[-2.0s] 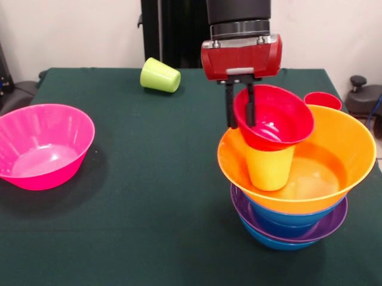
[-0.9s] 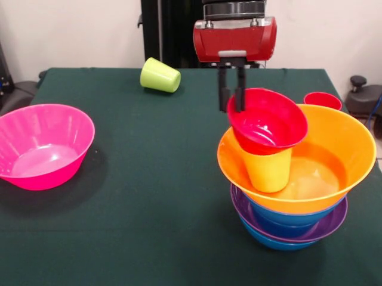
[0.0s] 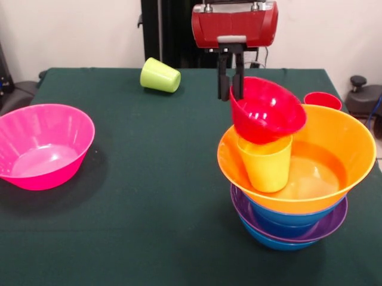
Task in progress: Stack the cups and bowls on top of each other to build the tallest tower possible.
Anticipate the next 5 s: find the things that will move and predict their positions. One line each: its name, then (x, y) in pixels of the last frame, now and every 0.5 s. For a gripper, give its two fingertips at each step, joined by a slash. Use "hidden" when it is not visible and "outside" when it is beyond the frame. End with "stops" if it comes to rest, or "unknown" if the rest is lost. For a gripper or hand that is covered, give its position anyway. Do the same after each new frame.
small red bowl: (268, 110) (236, 125) stops
yellow cup: (266, 161) (255, 161) stops
gripper: (235, 98)/(229, 98) (250, 96)/(219, 96) (250, 96)/(220, 95) (252, 89)/(221, 89) (252, 79)/(220, 78) (252, 68)/(219, 67) (267, 70)/(233, 69) (285, 83)/(250, 84) (303, 99)/(268, 99) (312, 111)/(278, 111) (312, 114)/(278, 114)

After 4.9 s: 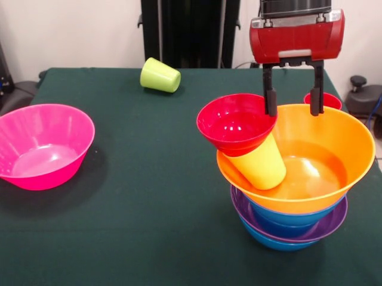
gripper: (312, 114)/(278, 114) (312, 113)/(279, 114) (316, 101)/(280, 101) (300, 74)/(262, 74) (291, 67)/(249, 68) (289, 90)/(246, 90) (281, 118)/(240, 117) (280, 122)/(239, 120) (280, 115)/(241, 112) (281, 111)/(243, 108) (274, 112)/(237, 109)

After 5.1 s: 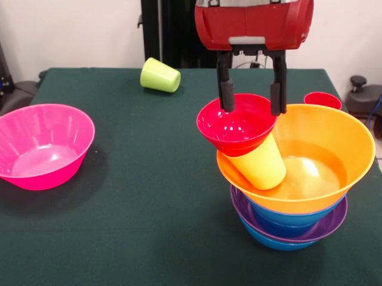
small red bowl: (237, 125) (237, 125) (237, 125) (237, 125) (237, 125) (237, 125) (237, 125) (237, 125) (238, 125) (260, 125) (264, 125)
yellow cup: (255, 160) (255, 160) (255, 160) (255, 160) (255, 160) (255, 160) (255, 160) (255, 160) (256, 160) (266, 163) (266, 164)
gripper: (273, 112)/(235, 109) (271, 115)/(236, 112) (271, 120)/(237, 116) (271, 126)/(238, 122) (273, 126)/(240, 122) (276, 127)/(243, 123) (279, 130)/(247, 127) (279, 133)/(248, 129) (283, 143)/(253, 140) (304, 156)/(273, 153) (306, 156)/(275, 154)

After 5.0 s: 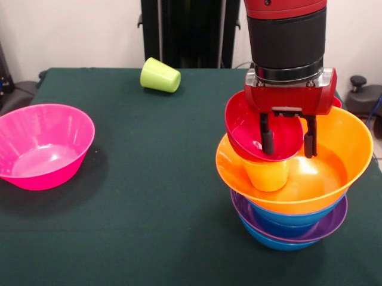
small red bowl: (264, 125) (263, 126) (265, 123) (260, 135) (262, 134) (258, 134) (249, 135) (247, 135) (253, 130) (273, 121) (286, 117)
yellow cup: (266, 164) (264, 164) (267, 163) (273, 171) (275, 172) (272, 172) (267, 171) (266, 170) (267, 167) (273, 161) (277, 158)
large orange bowl: (295, 159) (295, 159) (295, 159) (302, 162) stops
blue bowl: (293, 195) (293, 195) (293, 195) (302, 200) stops
purple bowl: (289, 203) (289, 203) (289, 203) (295, 208) stops
blue bowl: (284, 214) (284, 214) (284, 214) (290, 220) stops
gripper: (306, 156)/(275, 154) (306, 156)/(275, 153) (309, 151)/(283, 149) (298, 136)/(298, 136) (300, 135)/(300, 135) (304, 135)/(290, 134) (310, 136)/(278, 133) (314, 136)/(282, 132) (315, 137)/(283, 133) (329, 141)/(298, 138) (339, 141)/(308, 138)

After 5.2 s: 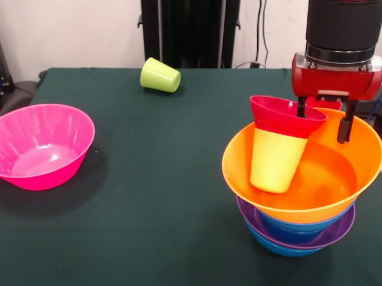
small red bowl: (286, 118) (294, 131) (280, 140) (264, 147) (249, 150) (241, 154) stops
yellow cup: (278, 159) (279, 169) (275, 178) (272, 181) (268, 181) (266, 179) stops
gripper: (339, 142)/(308, 139) (335, 150)/(301, 145) (317, 168)/(282, 161) (312, 181)/(277, 173) (308, 181)/(274, 173) (304, 170)/(269, 162) (316, 153)/(278, 145) (335, 140)/(294, 133) (342, 106)/(298, 100) (306, 40)/(263, 35) (219, 5)/outside

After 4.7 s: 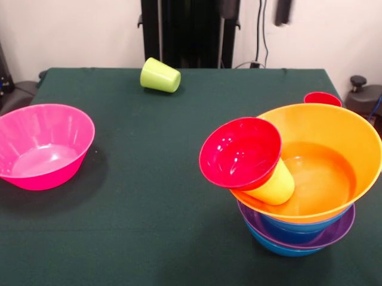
gripper: (272, 22)/(231, 15) outside (117, 21)/(88, 14) (69, 67)/(43, 60) (64, 95)/(40, 88) (104, 116)/(78, 111) (155, 132)/(126, 131) (152, 134)/(123, 135) (127, 121)/(98, 124) (118, 100)/(87, 103) (123, 99)/(92, 103)

